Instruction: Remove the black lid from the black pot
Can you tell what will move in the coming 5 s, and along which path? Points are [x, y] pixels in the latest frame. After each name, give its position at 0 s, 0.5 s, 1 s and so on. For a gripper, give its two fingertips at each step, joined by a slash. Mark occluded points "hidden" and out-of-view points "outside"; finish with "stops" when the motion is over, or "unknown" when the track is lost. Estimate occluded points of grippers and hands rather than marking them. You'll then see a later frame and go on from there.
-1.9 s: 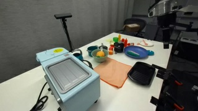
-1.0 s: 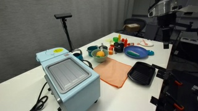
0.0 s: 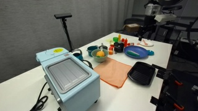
gripper: [149, 39]/[140, 41] [145, 37]/[136, 39] [144, 37]/[134, 38] [138, 33]/[129, 32] [133, 32]/[125, 31] [131, 35]/[124, 34] [128, 38]/[121, 37] [126, 38]/[118, 38] [125, 39]/[118, 38] [124, 41]/[117, 40] [124, 44]/[119, 43]

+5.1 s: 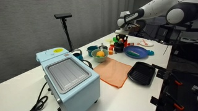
black pot lid: [119, 44] [119, 44] [118, 44] [119, 44] [119, 44] [119, 44] [118, 42] [117, 42] [117, 44] [115, 48] [112, 52]
gripper: [124, 44]/[119, 43] [124, 44]/[120, 43] [126, 43]/[119, 42] [125, 41]/[118, 40] [125, 41]/[118, 40] [123, 42]/[120, 42] [122, 42]/[120, 42] [120, 39]/[118, 39] [118, 41]/[116, 41] [115, 46]/[113, 46] [112, 49]/[109, 49]

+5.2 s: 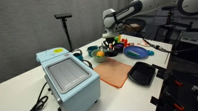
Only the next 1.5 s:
black pot lid: [111, 53] [116, 53] [118, 54] [119, 54]
gripper: [113, 50]/[110, 50] [117, 49]/[114, 50] [118, 50]/[115, 51] [119, 50]/[116, 51]

